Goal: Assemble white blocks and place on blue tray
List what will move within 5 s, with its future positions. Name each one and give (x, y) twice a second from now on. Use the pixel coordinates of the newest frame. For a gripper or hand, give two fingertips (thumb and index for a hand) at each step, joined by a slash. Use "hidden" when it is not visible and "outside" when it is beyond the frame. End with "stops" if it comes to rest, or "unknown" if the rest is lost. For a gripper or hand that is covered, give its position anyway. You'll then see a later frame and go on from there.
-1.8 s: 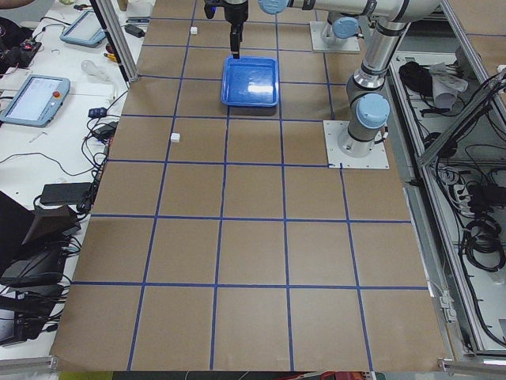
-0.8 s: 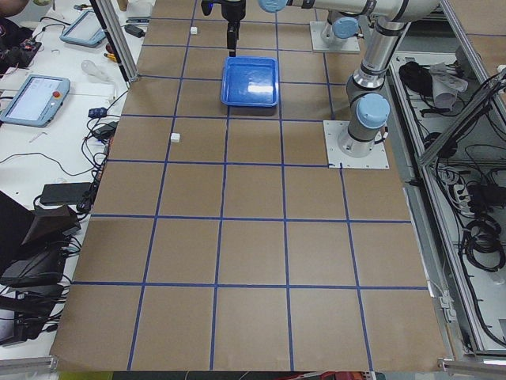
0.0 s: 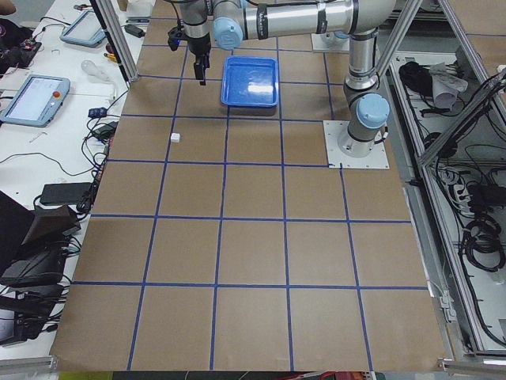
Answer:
white block: (176, 137) (176, 137) (176, 137) (176, 137) (176, 137) (176, 137) (185, 124) (195, 110) (206, 96) (226, 78) (241, 69)
human hand: (15, 10)/(13, 6) (13, 6)/(11, 3) outside outside outside outside outside outside (39, 8)/(41, 2) stops
robot's left gripper: (205, 85)/(208, 69) (189, 111)/(194, 95) (169, 129)/(176, 113) (167, 136)/(174, 121) (171, 140)/(176, 124) (174, 142)/(179, 128) (174, 140)/(176, 133) (176, 130)/(178, 124) (199, 103)/(201, 97) (227, 80)/(228, 74) (242, 72)/(242, 66)
robot's right gripper: outside outside outside (226, 1)/outside (209, 24)/(200, 17) (201, 28)/(187, 23) (201, 29)/(185, 26) stops

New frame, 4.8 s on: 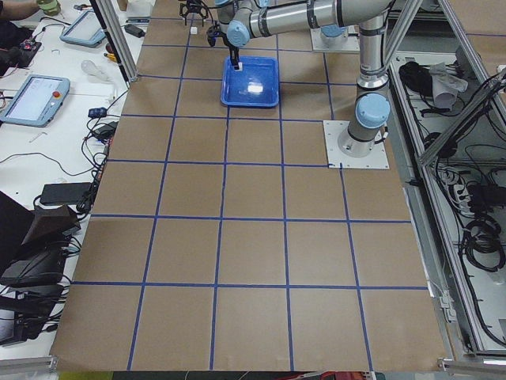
white block: (239, 66) (243, 71) (247, 76) (248, 79) stops
white block: (194, 30) (194, 30) (195, 30) (204, 31) (216, 32) (228, 32) hidden hidden hidden hidden hidden
robot's left gripper: (238, 70)/(238, 65) (245, 76)/(245, 71) (247, 81)/(247, 76) (248, 83)/(248, 79) (249, 85)/(249, 79) (245, 83)/(245, 74) (247, 86)/(247, 79) (250, 86)/(250, 86) stops
robot's right gripper: (202, 28)/(187, 27) (204, 32)/(189, 32) (201, 33)/(192, 33) (200, 29)/(194, 29) (210, 26)/(204, 27) (231, 34)/(225, 36) (243, 56)/(236, 57) (251, 71)/(244, 71) (252, 74)/(245, 74) stops

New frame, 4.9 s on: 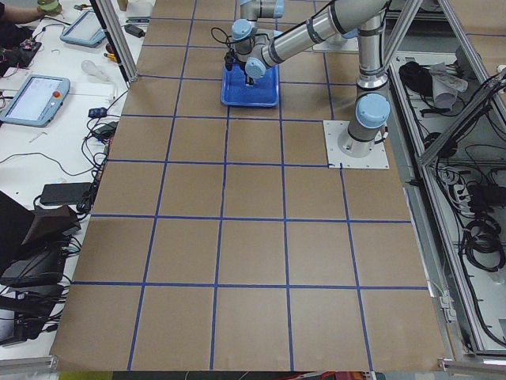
robot's left gripper: (251, 85)/(251, 85) (251, 85)/(252, 85) (251, 85)/(251, 85) (251, 85)/(251, 85) (251, 85)/(251, 85) (251, 87)/(251, 87) (252, 87)/(252, 87) (252, 86)/(252, 86) (252, 85)/(252, 85) (241, 80)/(241, 80) (234, 71)/(235, 66)
robot's right gripper: (252, 76)/(245, 76) (252, 78)/(245, 77) (253, 78)/(245, 78) (256, 75)/(239, 74) (245, 60)/(228, 58) (240, 25)/(223, 24) outside outside outside outside outside

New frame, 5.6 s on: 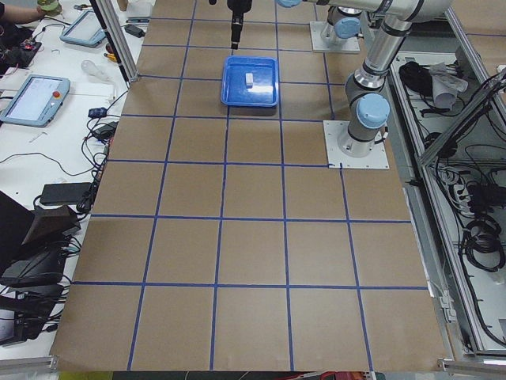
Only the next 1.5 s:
robot's left gripper: (234, 50)/(236, 33) (231, 62)/(232, 45) stops

